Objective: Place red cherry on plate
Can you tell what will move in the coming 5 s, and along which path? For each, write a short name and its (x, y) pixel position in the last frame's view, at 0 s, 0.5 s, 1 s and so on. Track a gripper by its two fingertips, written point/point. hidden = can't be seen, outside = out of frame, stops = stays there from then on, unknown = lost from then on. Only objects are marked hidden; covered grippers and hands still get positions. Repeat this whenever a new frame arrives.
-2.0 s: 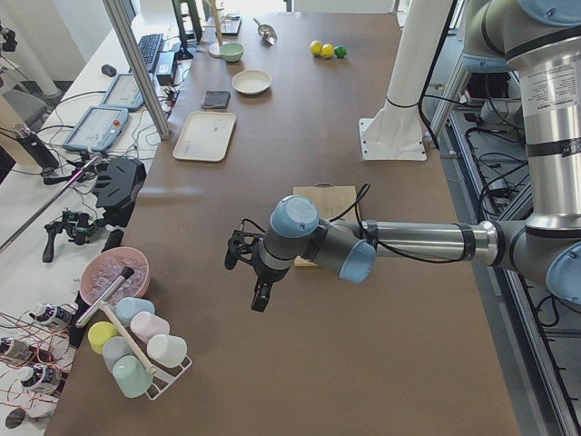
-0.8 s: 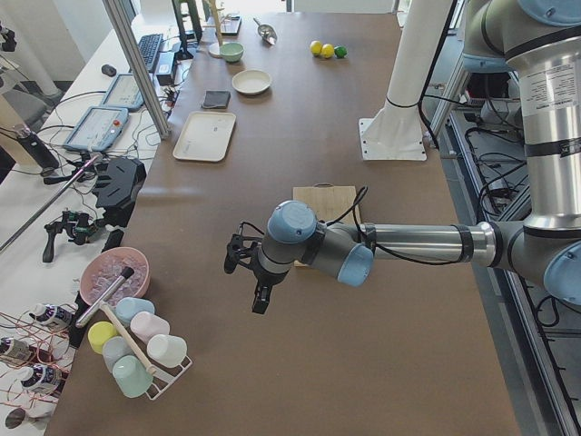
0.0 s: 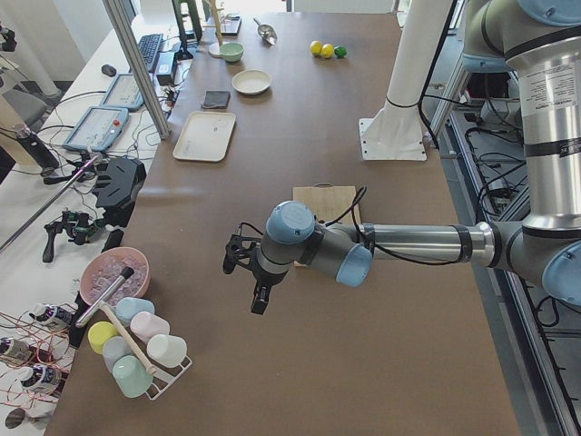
robot's right gripper: (283, 3)/outside (283, 3)/outside (283, 2)/outside (283, 2)/outside (282, 3)/outside (277, 9)/(276, 2) (266, 24)/(264, 17) (255, 52)/(253, 43) (254, 70)/(254, 61) (255, 75)/(255, 66) (255, 78)/(256, 72)

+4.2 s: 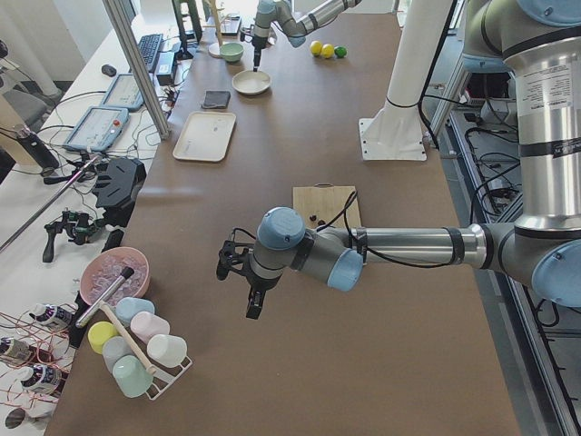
cream round plate: (251, 82) (252, 83) (252, 84) (252, 85) (250, 86) (252, 95) (255, 104) (258, 113) (266, 123) (274, 133) (279, 138)
robot's left gripper: (250, 312)/(257, 280) (249, 311)/(256, 279) (249, 311)/(256, 279) (249, 310)/(256, 278) (248, 308)/(255, 277) (248, 309)/(256, 277) (251, 311)/(258, 280) (252, 313)/(258, 281) (252, 314)/(258, 282) (250, 311)/(257, 279) (236, 279)/(247, 250)
robot's right gripper: (254, 73)/(254, 64) (255, 76)/(255, 67) (255, 79)/(255, 75) (252, 76)/(252, 75) (250, 75)/(250, 75) (247, 69)/(247, 69) (251, 79)/(251, 79) (262, 109)/(262, 109) (273, 121)/(273, 121) (275, 122)/(275, 120) (262, 105)/(264, 100)

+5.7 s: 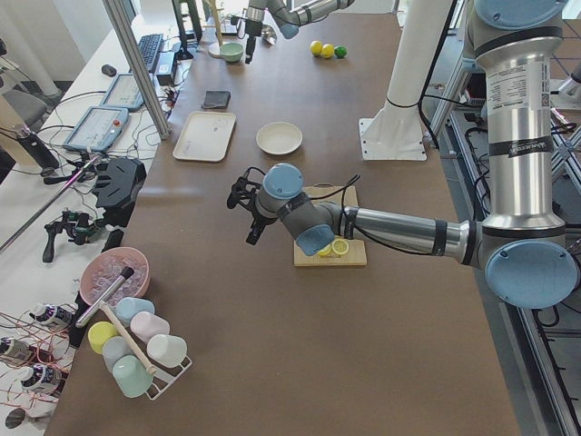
pair of dark red cherries: hidden (318, 221) (318, 221) (318, 221) (318, 221) (318, 221) (319, 220) (320, 218) (309, 196) (291, 161) (284, 140)
robot's left gripper: (256, 234)/(267, 209) (283, 213)/(294, 191) (298, 210)/(308, 191) (306, 215)/(316, 198) (308, 218)/(316, 205) (311, 217)/(315, 210) (313, 217)/(317, 210) (318, 215)/(318, 214) (309, 202)/(309, 201) (290, 163)/(290, 163) (281, 132)/(281, 132)
robot's right gripper: (247, 61)/(249, 58) (252, 47)/(253, 45) stops

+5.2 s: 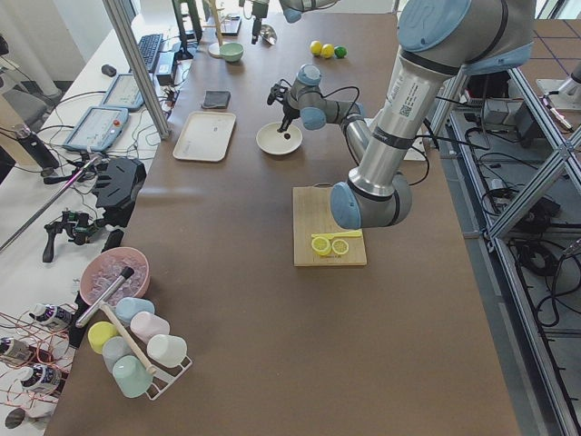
robot's left gripper: (283, 131)/(283, 130) (285, 132)/(285, 132) (282, 134)/(284, 131) (268, 133)/(276, 119) (231, 139)/(240, 124) (214, 158)/(223, 141) (209, 188)/(218, 169) (214, 240)/(224, 215) (234, 291)/(242, 261) (241, 306)/(248, 274) (242, 311)/(248, 278)
robot's right gripper: (253, 46)/(255, 43) (253, 46)/(255, 43) (253, 46)/(255, 43) (256, 45)/(257, 42) (261, 38)/(262, 34) (267, 23)/(267, 15) (278, 10)/(277, 2) stops

